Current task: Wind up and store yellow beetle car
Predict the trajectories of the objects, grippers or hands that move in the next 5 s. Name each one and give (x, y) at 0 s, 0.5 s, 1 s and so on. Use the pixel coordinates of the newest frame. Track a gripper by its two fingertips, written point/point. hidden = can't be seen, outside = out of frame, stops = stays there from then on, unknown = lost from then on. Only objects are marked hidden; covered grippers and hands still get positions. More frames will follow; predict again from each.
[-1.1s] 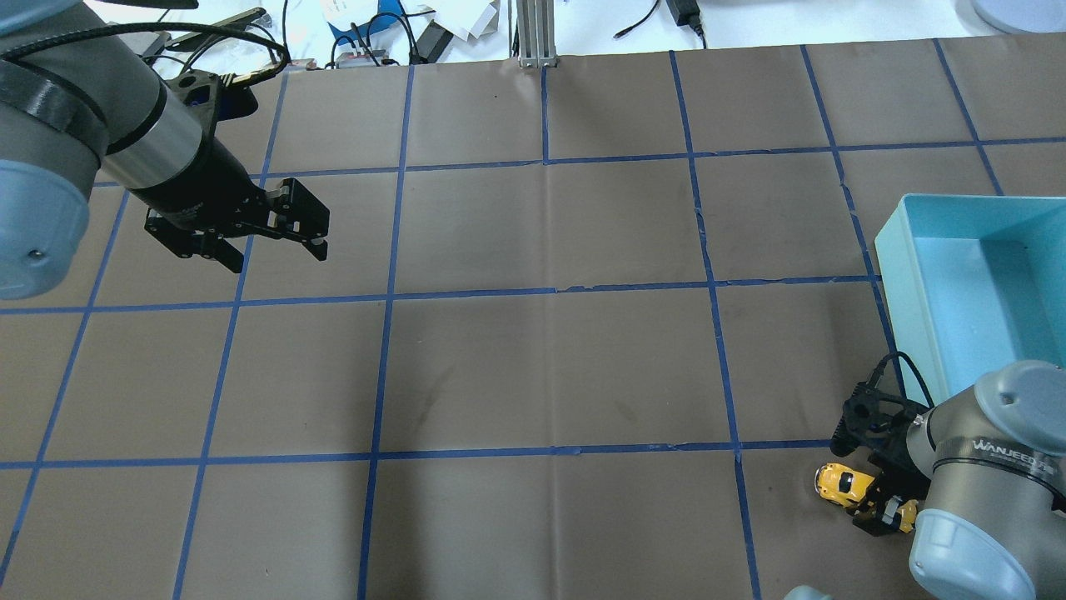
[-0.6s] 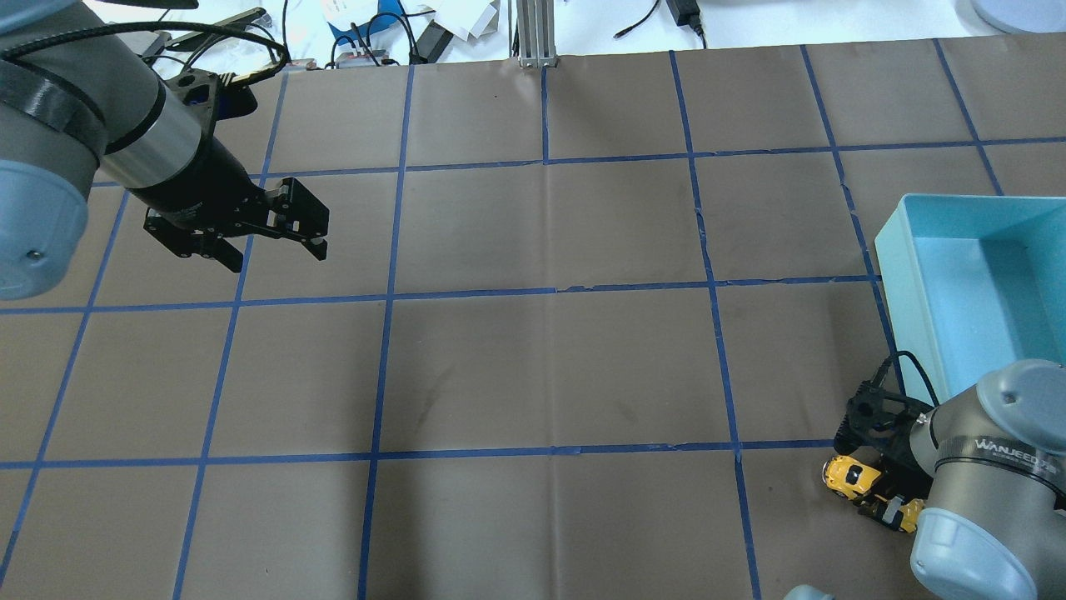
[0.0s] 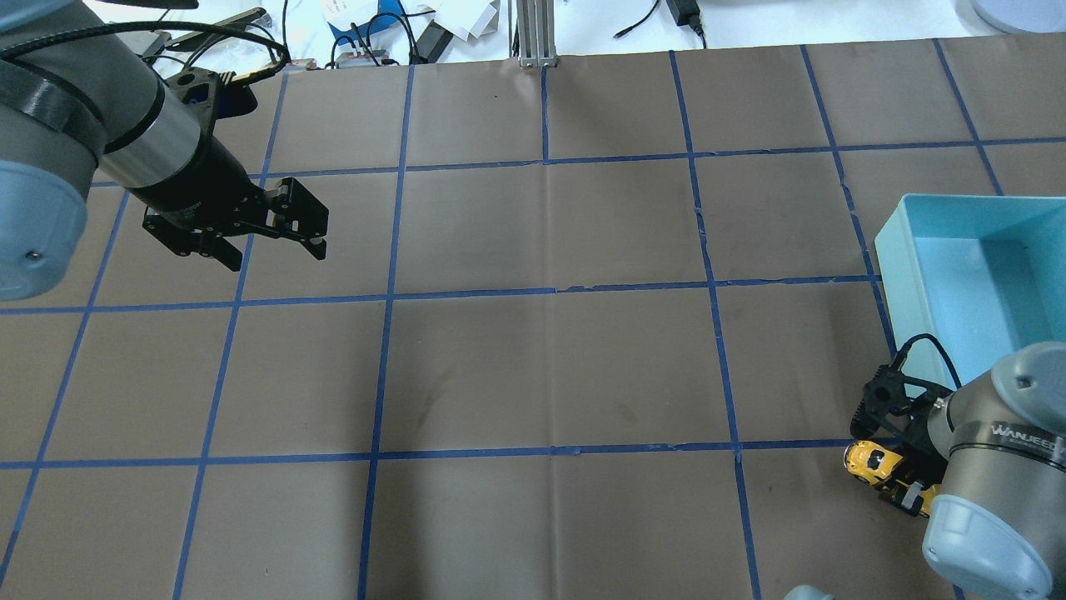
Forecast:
yellow beetle toy car: (894, 478) (907, 474) (934, 459) (973, 427) (1004, 371) (1028, 326) (1025, 324) (1004, 325) (989, 332) (984, 338) (983, 340)
robot's right gripper: (884, 488)/(899, 459) (891, 484)/(905, 454) (918, 468)/(931, 438) (961, 438)/(973, 405) (1000, 366)/(1007, 331) (1030, 339)/(1031, 305) (1020, 336)/(1018, 304) (1000, 342)/(994, 312) (996, 347)/(988, 313) (1012, 351)/(999, 292) (1009, 332)/(1019, 272)

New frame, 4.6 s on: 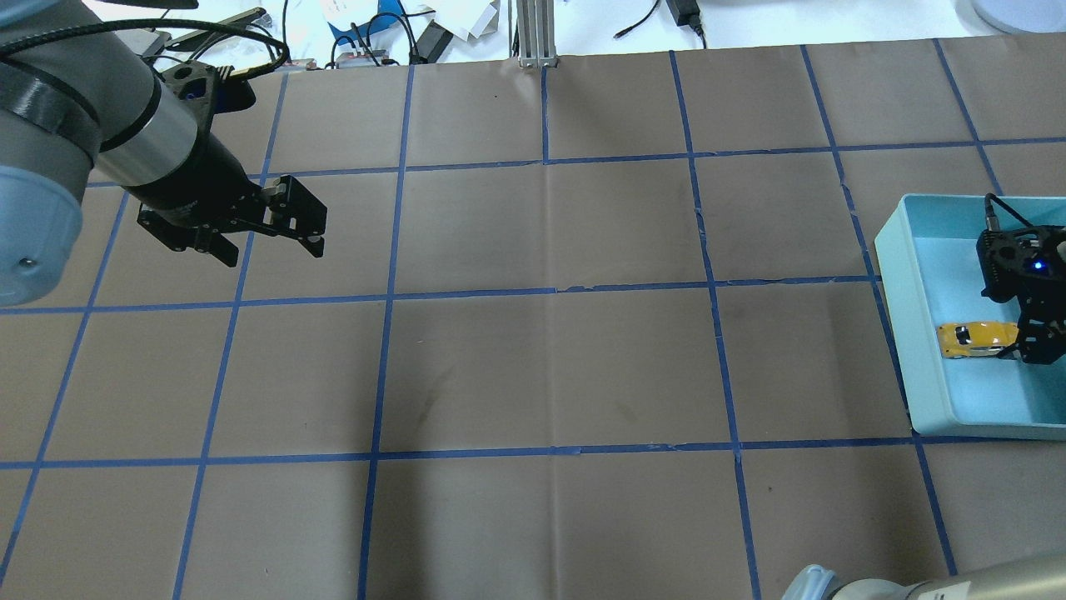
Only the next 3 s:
robot's right gripper: (1018, 343)/(1008, 282) (992, 324)/(1013, 270) (921, 262)/(974, 230) (833, 218)/(908, 205) (739, 221)/(827, 206) (711, 223)/(798, 209) (699, 224)/(786, 212)

